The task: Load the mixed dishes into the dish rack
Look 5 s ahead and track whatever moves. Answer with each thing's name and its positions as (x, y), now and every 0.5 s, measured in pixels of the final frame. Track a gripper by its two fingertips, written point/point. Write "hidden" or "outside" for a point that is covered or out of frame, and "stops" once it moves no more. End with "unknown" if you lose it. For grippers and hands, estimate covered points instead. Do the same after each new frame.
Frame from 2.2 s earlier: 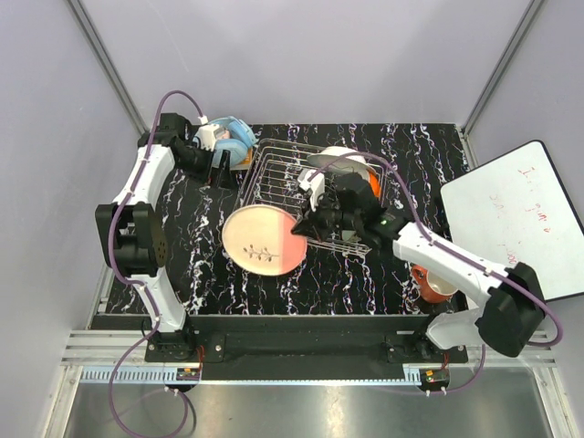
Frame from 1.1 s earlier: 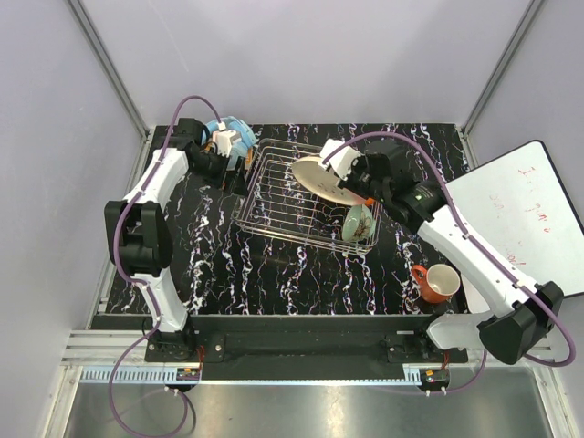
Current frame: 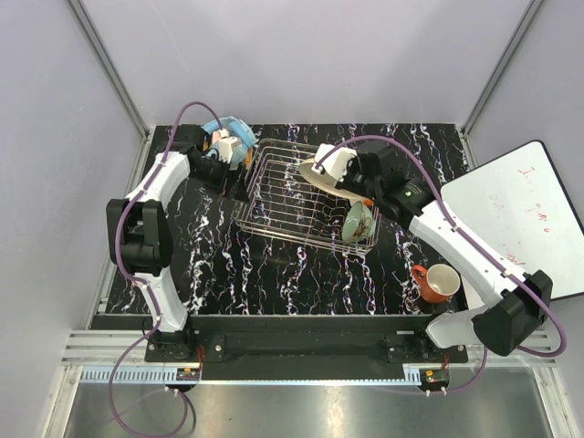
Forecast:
cream and pink plate: (333, 181) (334, 183) (333, 187) (332, 191) (330, 196) (330, 196) (330, 196) (330, 196) hidden (330, 196) (331, 197)
robot's left gripper: (230, 194)/(249, 200) (229, 195)/(248, 202) (228, 195)/(247, 201) (228, 195)/(247, 201) (228, 195)/(247, 201) (228, 195)/(247, 201) (228, 195)/(247, 201) (228, 195)/(247, 202) (228, 200)/(246, 206) (226, 205)/(245, 212) (226, 210)/(244, 217)
robot's right gripper: (354, 170)/(354, 170) (352, 176)/(353, 176) (349, 181)/(349, 181) (350, 184)/(350, 184) (354, 218)/(366, 206) (353, 201)/(377, 183) (279, 172)/(281, 169) (261, 193)/(261, 193) (268, 200)/(268, 200) (282, 195)/(282, 195) (294, 188)/(294, 188)

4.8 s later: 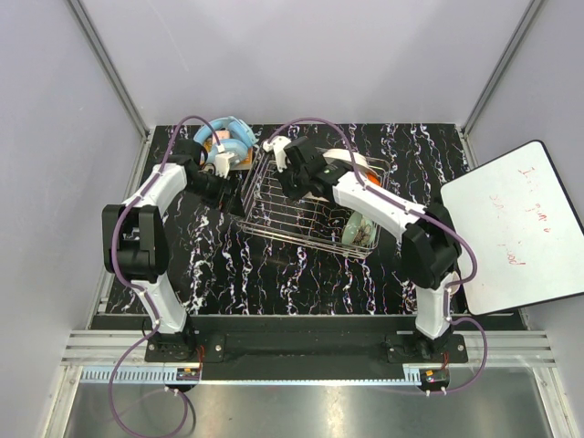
cream and pink plate: (330, 196) (331, 197) (331, 197) (331, 197) (332, 195) (335, 199) (334, 205) (334, 206) (334, 206) (333, 209) (329, 214)
wire dish rack: (313, 198) (314, 199) (314, 199) (314, 199) (315, 201) (317, 203) (318, 205) (318, 205) (318, 205) (315, 208) (309, 215)
white plate: (340, 162) (341, 162) (341, 162) (341, 163) (341, 165) (343, 167) (346, 170) (347, 171) (347, 171) (343, 172) (334, 176)
orange and white bowl: (367, 188) (367, 188) hidden hidden (368, 192) (370, 194) (372, 198) hidden (372, 199) (370, 200) (363, 201)
green patterned bowl: (360, 228) (360, 228) (360, 228) (360, 229) (360, 231) (360, 235) (360, 238) (360, 239) stops
robot's left gripper: (226, 209)/(245, 215) (225, 212)/(243, 219) (225, 211)/(243, 219) (225, 211)/(243, 219) (225, 212)/(243, 219) (225, 212)/(243, 219) (225, 212)/(243, 220) (225, 210)/(243, 217) (228, 212)/(246, 219) (228, 221)/(246, 228) (224, 237)/(242, 245)
robot's right gripper: (286, 193)/(286, 193) (296, 189)/(304, 182) (321, 200)/(336, 184) (331, 202)/(344, 186) (336, 197)/(341, 192) (342, 203)/(347, 198) (352, 224)/(370, 209) (355, 210)/(382, 193) (394, 192)/(426, 195) (403, 194)/(431, 205) (400, 191)/(428, 202)

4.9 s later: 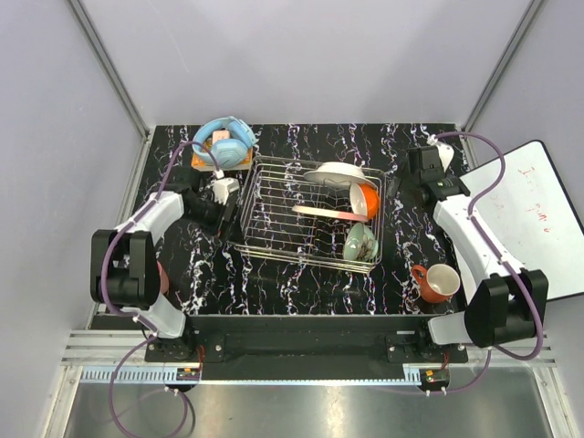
orange mug: (437, 283) (437, 283) (437, 283) (437, 283) (435, 282) (431, 278) (421, 251) (390, 188) (352, 149) (326, 164) (303, 172)
robot's left gripper: (225, 234)/(244, 242) (220, 241)/(239, 250) (221, 242)/(239, 253) (225, 233)/(243, 244) (214, 211)/(234, 222) (199, 191)/(222, 202) (203, 185)/(226, 195) (222, 160)/(238, 166) (242, 168)/(243, 162) (261, 162)/(256, 160) (269, 158)/(269, 151)
robot's right gripper: (397, 191)/(426, 202) (407, 214)/(433, 235) (405, 250)/(431, 274) (417, 261)/(445, 284) (416, 261)/(437, 278) (428, 274)/(428, 274) (418, 249)/(418, 249) (393, 182)/(393, 182) (360, 147)/(360, 147) (331, 165)/(331, 165) (308, 174)/(308, 174)

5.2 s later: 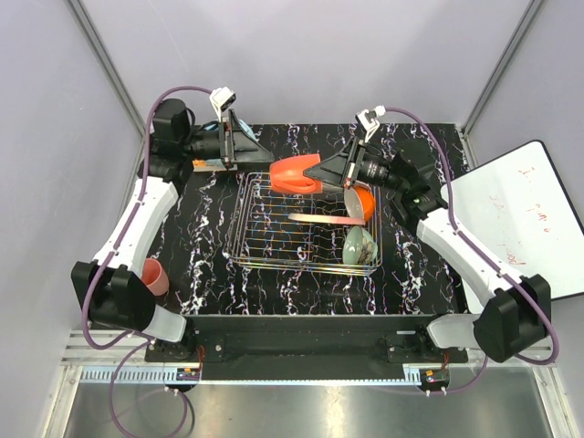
orange mug: (296, 174) (287, 165) (279, 162) (274, 161) (262, 164) (258, 177) (260, 192) (264, 199) stops
robot's left gripper: (274, 165)/(275, 156) (279, 172)/(283, 163) (277, 169)/(280, 161) (271, 166)/(274, 157) (249, 168)/(256, 160) (243, 173)/(262, 177) (248, 186)/(268, 194) (254, 193)/(273, 203) (256, 194)/(275, 205) (247, 183)/(272, 198) (159, 205)/(191, 221)
robot's right gripper: (304, 172)/(304, 172) (294, 163)/(294, 163) (287, 161)/(287, 161) (281, 163)/(285, 163) (301, 163)/(310, 164) (347, 158)/(358, 155) (355, 170)/(367, 171) (356, 173)/(367, 174) (357, 175)/(368, 177) (356, 176)/(368, 178) (356, 186)/(369, 188)

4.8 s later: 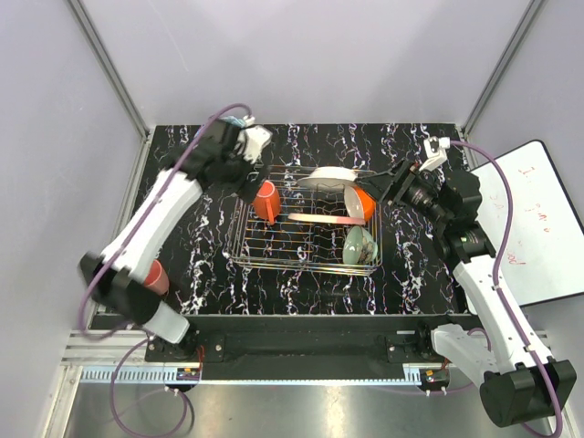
pink cup: (150, 277) (150, 277) (150, 277) (150, 280) (150, 282) (150, 282) (150, 277) (199, 230) (263, 175) (273, 161) (278, 161)
robot's left gripper: (227, 176)/(254, 195) (144, 253)/(175, 270) (152, 261)/(179, 277) (154, 263)/(178, 277) (142, 233)/(171, 247) (148, 268)/(174, 281) (163, 284)/(169, 287) (183, 203)/(186, 204) (269, 181)/(269, 183) (277, 168)/(276, 171) (284, 172)/(283, 175)
robot's right gripper: (356, 180)/(369, 182) (356, 189)/(369, 192) (358, 193)/(371, 195) (359, 200)/(371, 202) (357, 204)/(370, 207) (357, 204)/(369, 207) (357, 204)/(369, 207) (354, 200)/(365, 202) (338, 163)/(339, 169) (298, 162)/(294, 173) (286, 157)/(277, 171)

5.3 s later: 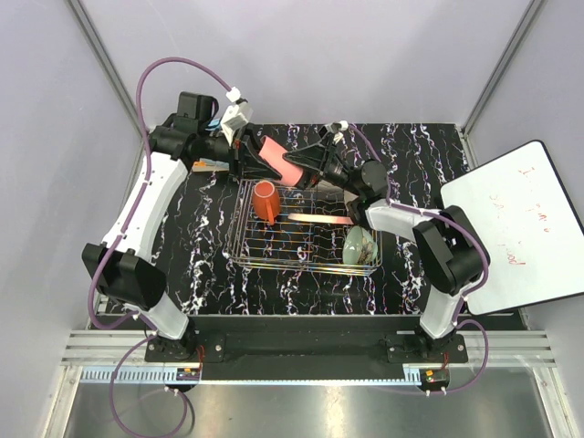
pink cup: (280, 162) (275, 163) (269, 166) (270, 167) (265, 222) (259, 233) (253, 229) (253, 231) (258, 235) (264, 236) (266, 239)
robot's left gripper: (284, 173)/(283, 176) (285, 170)/(278, 192) (244, 160)/(244, 185) (204, 173)/(210, 190) (207, 187)/(214, 202) (214, 201)/(221, 218) (227, 212)/(233, 231) (229, 212)/(235, 231) (233, 218)/(239, 237) (212, 206)/(222, 223) (211, 206)/(221, 223)
robot's right gripper: (282, 158)/(274, 170) (279, 157)/(272, 172) (275, 163)/(273, 176) (267, 164)/(283, 166) (257, 226)/(278, 218) (253, 235)/(273, 225) (245, 230)/(265, 221) (245, 231)/(265, 221) (246, 232)/(266, 223) (256, 234)/(275, 222) (259, 239)/(276, 226)

